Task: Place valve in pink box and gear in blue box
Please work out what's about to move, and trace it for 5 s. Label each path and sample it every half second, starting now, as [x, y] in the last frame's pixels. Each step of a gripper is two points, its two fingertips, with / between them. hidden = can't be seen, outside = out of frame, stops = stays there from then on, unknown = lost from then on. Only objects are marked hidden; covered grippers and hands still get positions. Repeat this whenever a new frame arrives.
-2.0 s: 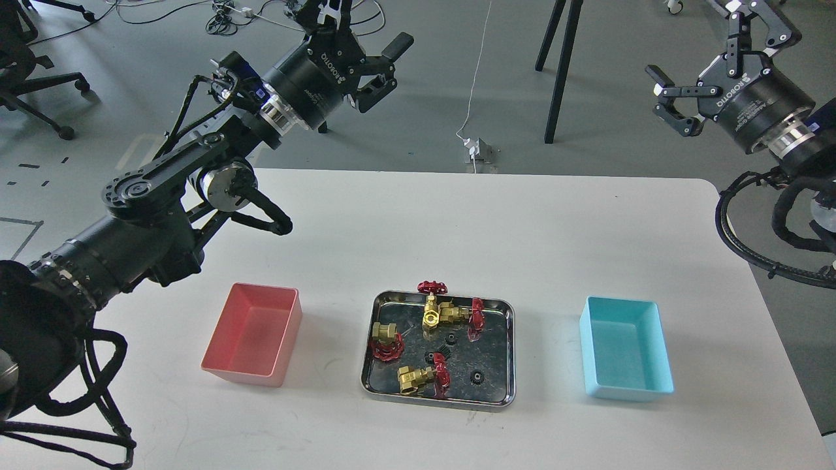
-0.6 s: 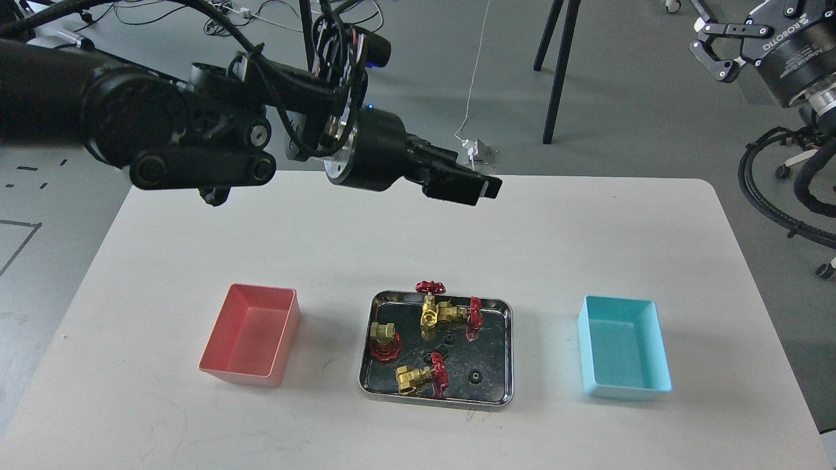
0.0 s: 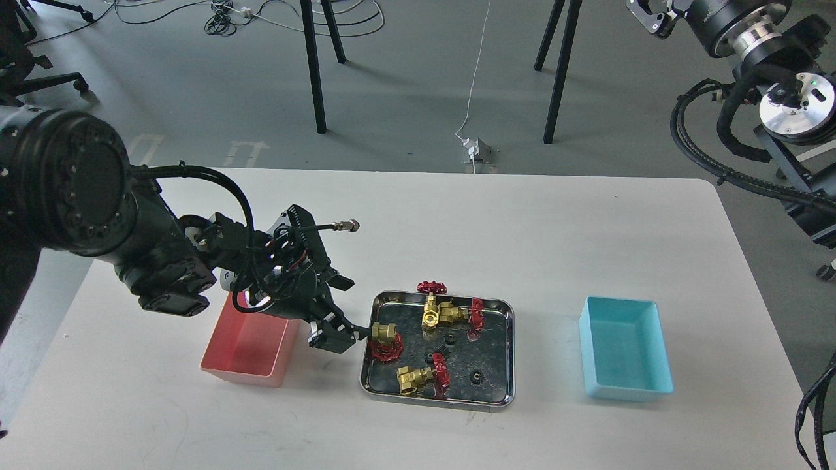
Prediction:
brass valve with red handwheel: [385, 342] [385, 342] [385, 342] [386, 337] [391, 332] [365, 317] [291, 301] [250, 314] [249, 317] [259, 331] [254, 345]
robot's left gripper: [358, 325]/[342, 281] [368, 353]/[353, 316] [378, 343]/[365, 314] [375, 334]/[371, 324] [376, 331]/[374, 327] [374, 301]/[372, 296] [298, 277]/[295, 273] [236, 316]/[233, 313] [237, 322]/[231, 316] [249, 326]/[235, 311] [280, 258]/[256, 241]
robot's right gripper: outside outside outside outside outside/[631, 8] outside/[633, 1] outside outside outside outside outside

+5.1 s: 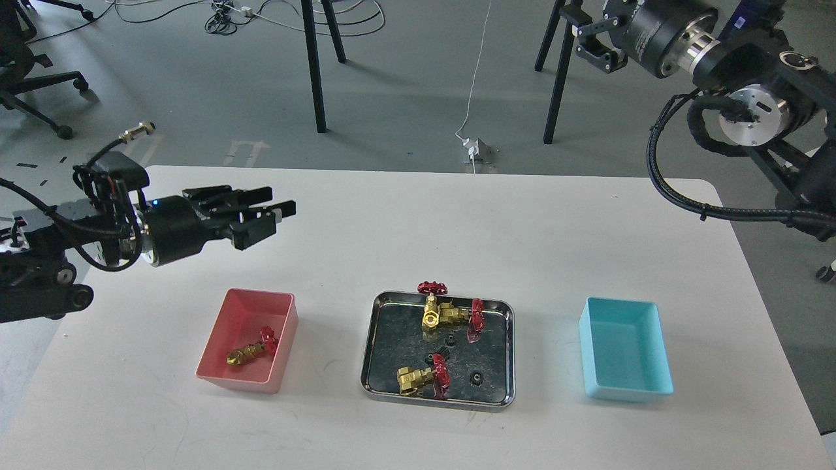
robot's left gripper: [285, 198]/[258, 184] outside outside outside outside/[436, 7] outside/[439, 11] outside/[437, 19] outside/[436, 23] outside/[436, 27] outside/[457, 32] outside/[461, 38]
robot's right gripper: outside/[554, 15] [444, 168]/[487, 148] [467, 337]/[488, 303] [470, 383]/[486, 354] [468, 384]/[484, 359] [469, 387]/[484, 364] [463, 384]/[476, 365] [466, 387]/[474, 375] [466, 355]/[469, 351] [608, 277]/[614, 274] [607, 311]/[652, 292]

